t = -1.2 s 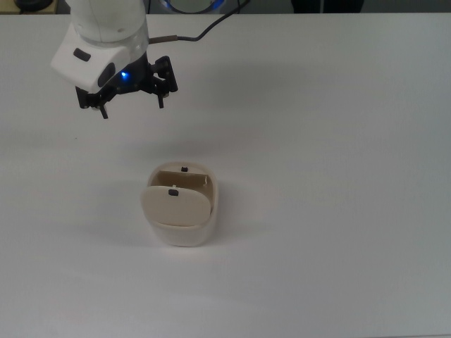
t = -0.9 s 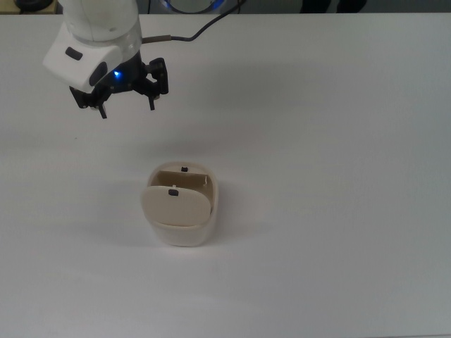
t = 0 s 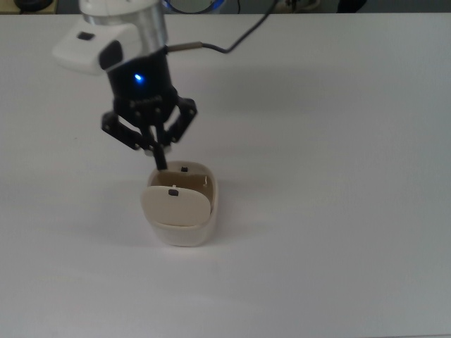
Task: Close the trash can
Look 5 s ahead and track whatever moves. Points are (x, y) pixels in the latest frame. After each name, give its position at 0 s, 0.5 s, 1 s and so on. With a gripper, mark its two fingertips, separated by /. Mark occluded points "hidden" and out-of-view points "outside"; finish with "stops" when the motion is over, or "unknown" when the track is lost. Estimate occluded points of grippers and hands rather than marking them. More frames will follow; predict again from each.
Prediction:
white trash can lid: (176, 206) (176, 206) (177, 201) (180, 196) (185, 194) (188, 194) stops
gripper: (161, 165)/(161, 165) (190, 211)/(191, 211) (185, 200)/(185, 200) (169, 187)/(169, 187) (175, 185)/(175, 185) (183, 185)/(183, 185) (199, 185)/(199, 185) (210, 188)/(210, 188) (191, 188)/(194, 187) (120, 142)/(153, 136) (91, 112)/(144, 104)

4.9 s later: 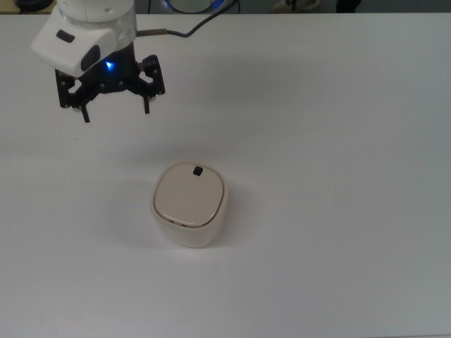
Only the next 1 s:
gripper: (91, 118)/(145, 111) (98, 105)/(150, 96) (104, 104)/(156, 96)

